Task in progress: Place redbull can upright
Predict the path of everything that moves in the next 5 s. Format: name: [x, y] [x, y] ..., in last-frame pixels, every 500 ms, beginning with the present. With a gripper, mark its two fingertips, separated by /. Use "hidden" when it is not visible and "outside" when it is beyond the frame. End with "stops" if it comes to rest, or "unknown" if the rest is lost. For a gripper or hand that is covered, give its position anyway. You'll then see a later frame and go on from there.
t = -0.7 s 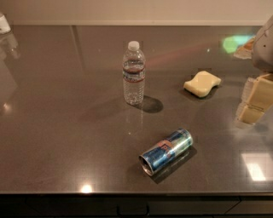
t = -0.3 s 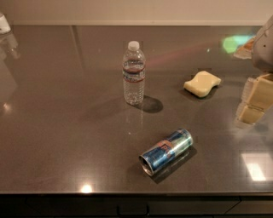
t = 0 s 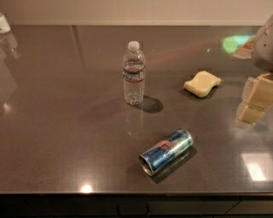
blue and silver Red Bull can: [166, 152] [166, 152] [166, 152] [166, 152] [166, 152] [166, 152] [166, 152] [166, 152] [166, 152] [169, 144] [172, 133]
robot gripper: [234, 55]/[241, 125] [216, 70]/[231, 146] [192, 84]/[216, 161] [166, 99]/[197, 173] [151, 109]/[186, 179] [143, 116]/[184, 185] [144, 125]/[179, 182] [148, 134]/[174, 173] [153, 143]/[168, 165] [155, 134]/[170, 157] [159, 121]/[173, 146]

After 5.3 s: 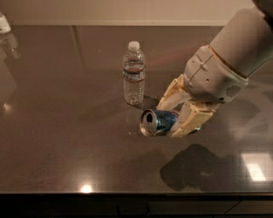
blue and silver Red Bull can: [170, 123] [165, 112] [165, 107] [168, 104] [171, 103] [175, 105] [178, 107] [180, 108] [182, 110] [182, 112] [183, 113]
robot gripper: [158, 109]/[170, 135] [157, 97]/[167, 125] [161, 92]/[167, 119] [167, 90]/[168, 115] [171, 90]/[169, 114] [176, 94]/[172, 115] [179, 96]/[175, 115] [181, 98]/[177, 116] [183, 100]/[178, 118] [183, 102]/[179, 119] [184, 104]/[179, 120]

